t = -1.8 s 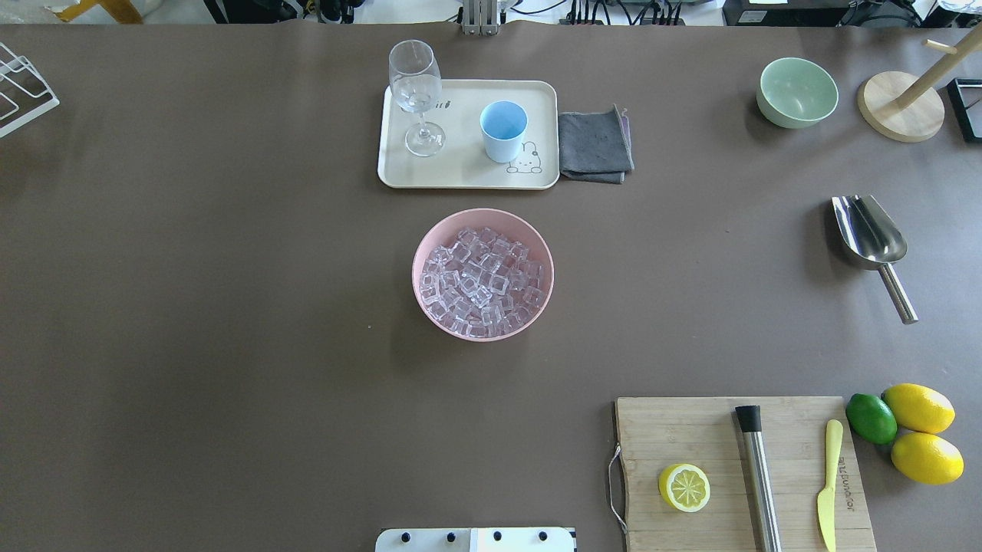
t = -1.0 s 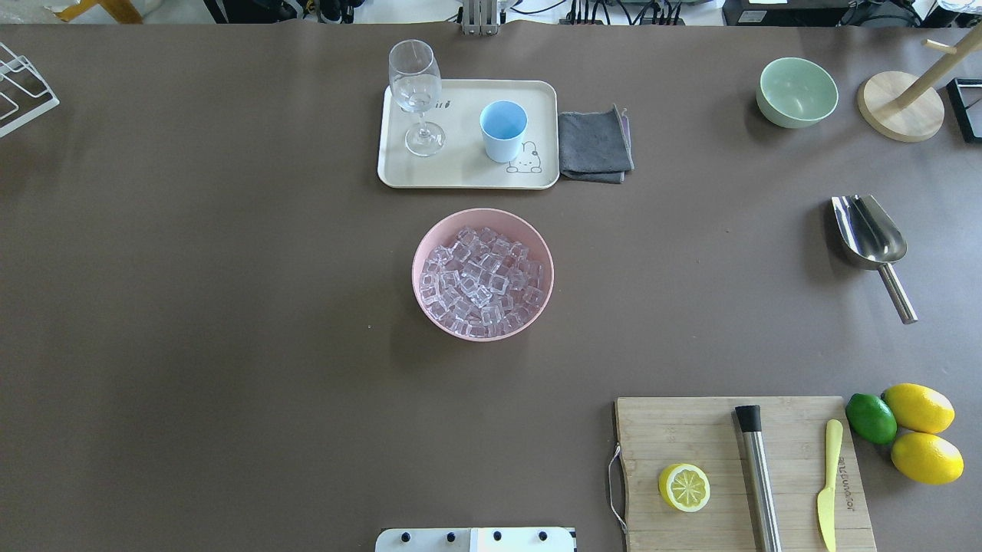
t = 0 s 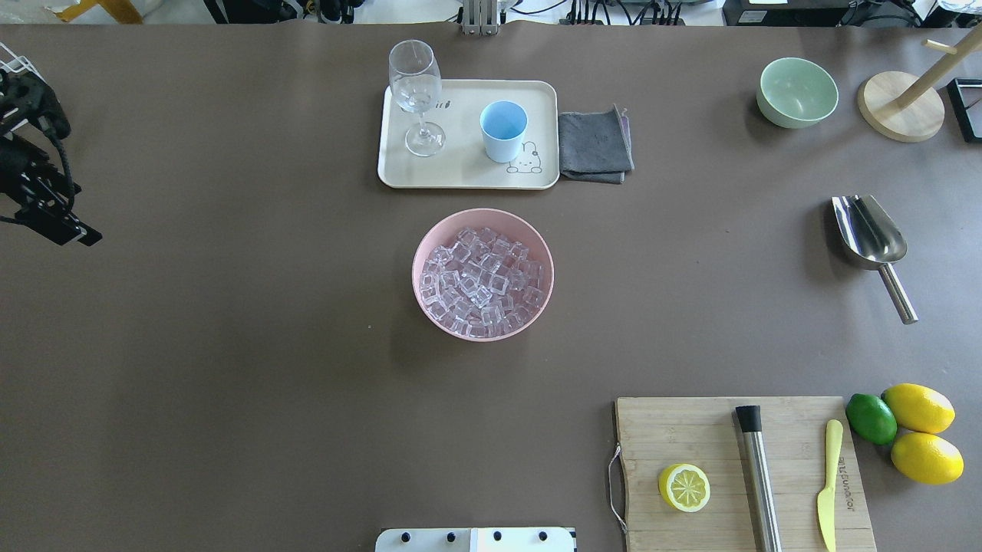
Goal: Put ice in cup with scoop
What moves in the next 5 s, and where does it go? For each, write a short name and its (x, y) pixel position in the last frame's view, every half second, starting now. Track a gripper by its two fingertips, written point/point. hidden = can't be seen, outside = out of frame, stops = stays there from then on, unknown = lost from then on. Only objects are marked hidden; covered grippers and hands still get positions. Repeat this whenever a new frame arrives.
robot's left gripper: (78, 197)/(94, 239) (206, 248)/(206, 298) (277, 265)/(274, 319) (339, 266)/(335, 321) (365, 259)/(362, 312) (383, 255)/(381, 307) (402, 268)/(404, 321) (412, 276)/(415, 330) stops
robot's right gripper: outside outside (926, 242)/outside (886, 259)/(943, 263) (881, 279)/(933, 281) (877, 297)/(923, 298) (872, 306)/(915, 305) (877, 313)/(916, 310) (881, 314)/(910, 312) (882, 315)/(906, 313) (885, 315)/(901, 314)

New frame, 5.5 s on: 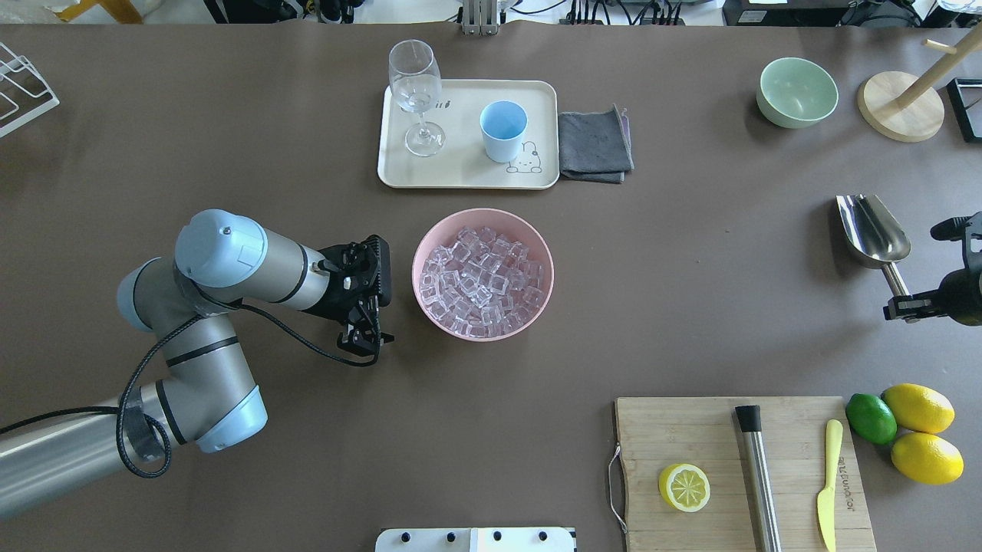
metal scoop: (878, 244) (872, 241) (866, 245) (879, 224) (885, 215) (849, 195) (789, 168) (729, 162) (678, 170) (663, 200) (657, 212)
robot's left gripper: (388, 286)/(390, 340) (375, 292)/(376, 346) (375, 293)/(376, 346) (375, 293)/(376, 346) (373, 293)/(374, 346) (355, 301)/(355, 354) stops
robot's right gripper: (885, 315)/(898, 314) (883, 314)/(896, 312) (880, 320)/(892, 319) (892, 302)/(904, 299) (913, 291)/(924, 287) (900, 280)/(909, 272) (856, 226)/(863, 213) (804, 200)/(807, 185) (775, 194)/(777, 177) (763, 211)/(762, 194) (754, 216)/(752, 198)

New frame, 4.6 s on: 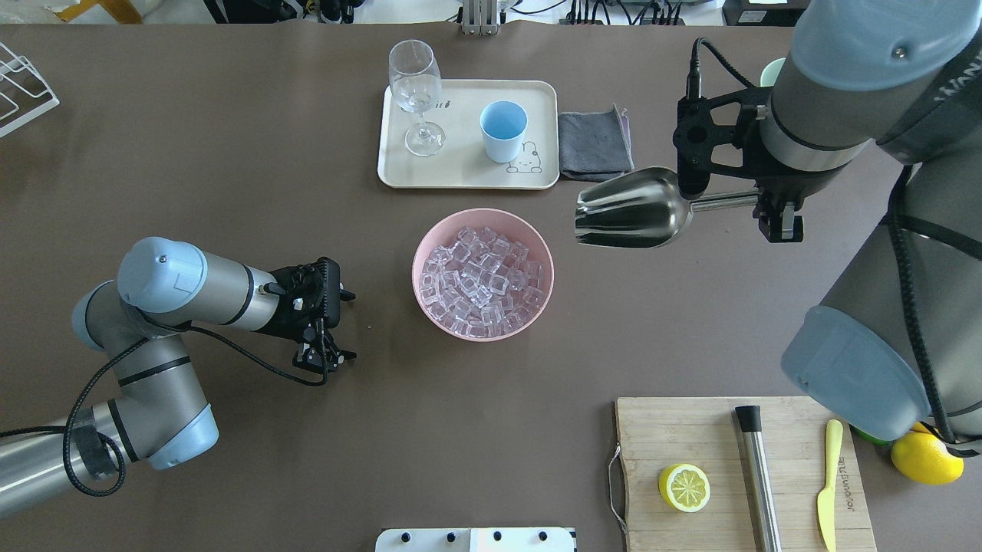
metal scoop: (660, 205) (657, 213) (613, 206) (580, 207) (555, 218) (540, 230) (531, 246) (527, 258) (529, 266) stops
robot's left gripper: (353, 303)/(352, 357) (353, 302)/(353, 356) (354, 302)/(353, 355) (366, 298)/(367, 351) (384, 291)/(391, 343) (404, 283)/(412, 335) (406, 282)/(414, 334) stops
robot's right gripper: (760, 215)/(759, 197) (753, 213)/(751, 196) (706, 198)/(703, 181) (677, 211)/(674, 195) (653, 213)/(650, 197) (631, 218)/(628, 203) (611, 240)/(609, 225) (600, 245)/(598, 231) (606, 251)/(603, 237) (610, 259)/(607, 244) (607, 270)/(605, 256)

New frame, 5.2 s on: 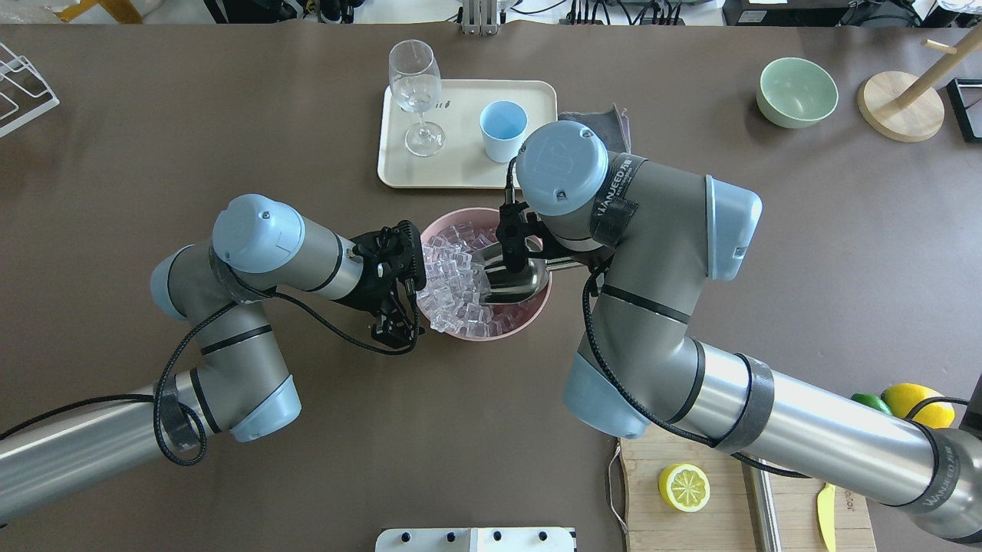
metal scoop: (525, 271) (529, 263) (526, 260) (523, 262) (519, 260) (515, 252) (512, 244) (513, 239) (532, 221) (564, 180) (593, 139)
clump of clear ice cubes: (463, 278) (466, 267) (463, 264) (464, 263) (466, 259) (471, 251) (475, 242) (482, 236) (501, 217) (535, 174) (563, 134)
clear ice cube: (427, 302) (429, 292) (427, 292) (429, 293) (430, 294) hidden hidden hidden hidden (397, 331) (397, 331)
robot's left gripper: (413, 281)/(419, 333) (413, 281)/(419, 333) (413, 281)/(419, 333) (413, 281)/(419, 333) (413, 281)/(419, 333) (413, 281)/(419, 333) (412, 281)/(419, 333) (411, 282)/(417, 334) (396, 288)/(401, 341) stops
robot's right gripper: (604, 271)/(602, 258) (609, 267)/(608, 254) (605, 272)/(605, 258) (604, 279)/(604, 266) (599, 281)/(599, 268) (589, 282)/(589, 269) (589, 272)/(589, 259) (595, 268)/(596, 255) (600, 268)/(602, 255) (633, 230)/(637, 218) (664, 188)/(669, 177)

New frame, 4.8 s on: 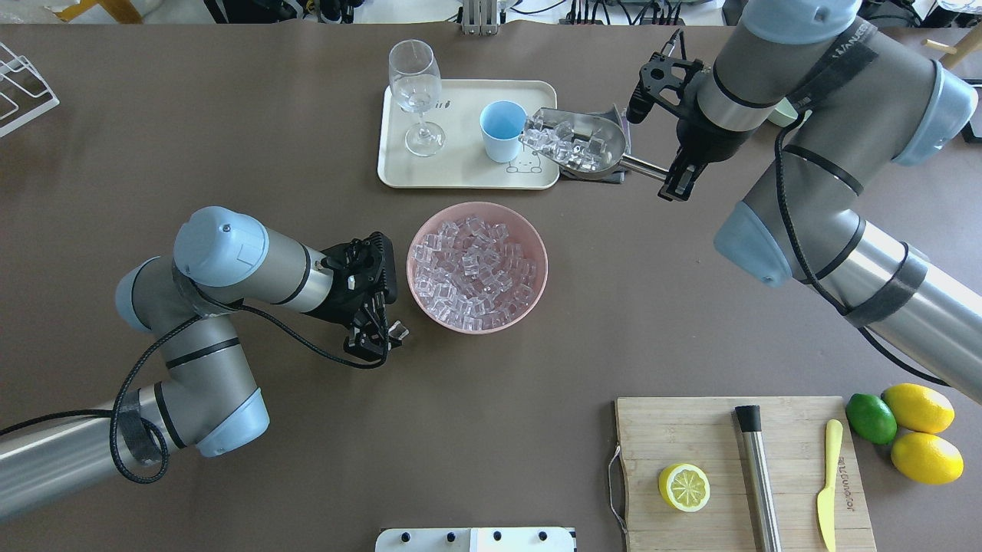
metal scoop: (592, 147) (594, 119) (578, 106) (574, 112) (576, 121) (575, 121) (571, 117) (564, 114) (577, 115) (687, 139) (797, 162)
clump of clear ice cubes: (562, 143) (566, 113) (554, 98) (551, 107) (553, 119) (546, 122) (534, 122) (517, 120) (500, 124) stops
robot's right gripper: (662, 200)/(667, 189) (661, 171)/(667, 161) (646, 155)/(652, 145) (647, 155)/(653, 144) (652, 160)/(657, 149) (652, 154)/(657, 143) (652, 146)/(657, 135) (653, 142)/(658, 131) (657, 141)/(662, 129) (721, 172)/(726, 159) (848, 223)/(861, 215)

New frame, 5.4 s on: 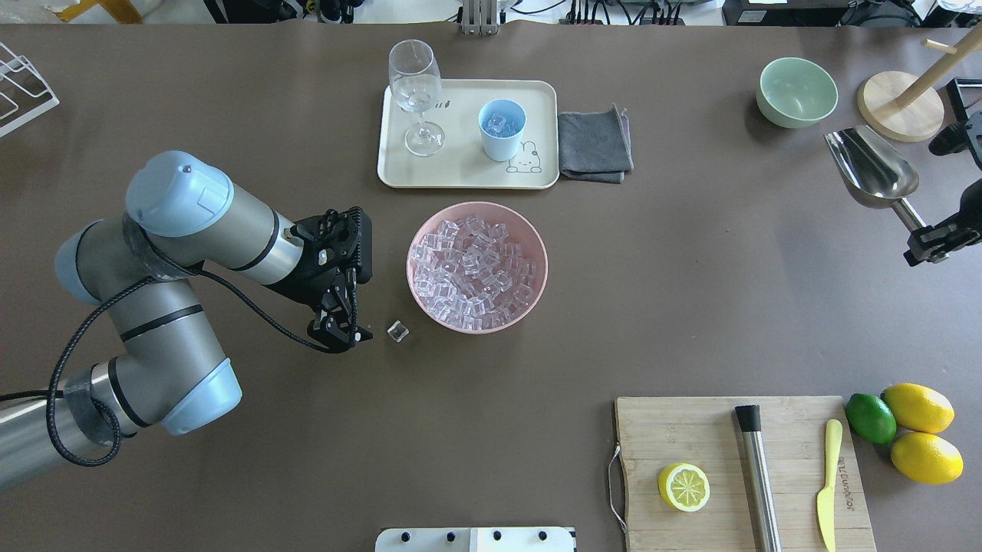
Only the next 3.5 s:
metal scoop: (879, 179) (919, 197) (925, 215) (904, 251) stops
robot's left gripper: (367, 281)/(365, 337) (326, 270)/(323, 330) (249, 263)/(251, 320) (116, 233)/(143, 269) outside outside outside outside
robot's right gripper: (909, 264)/(923, 260) (924, 282)/(938, 282) (927, 297)/(941, 298) (921, 306)/(947, 306) (929, 317)/outside outside outside outside

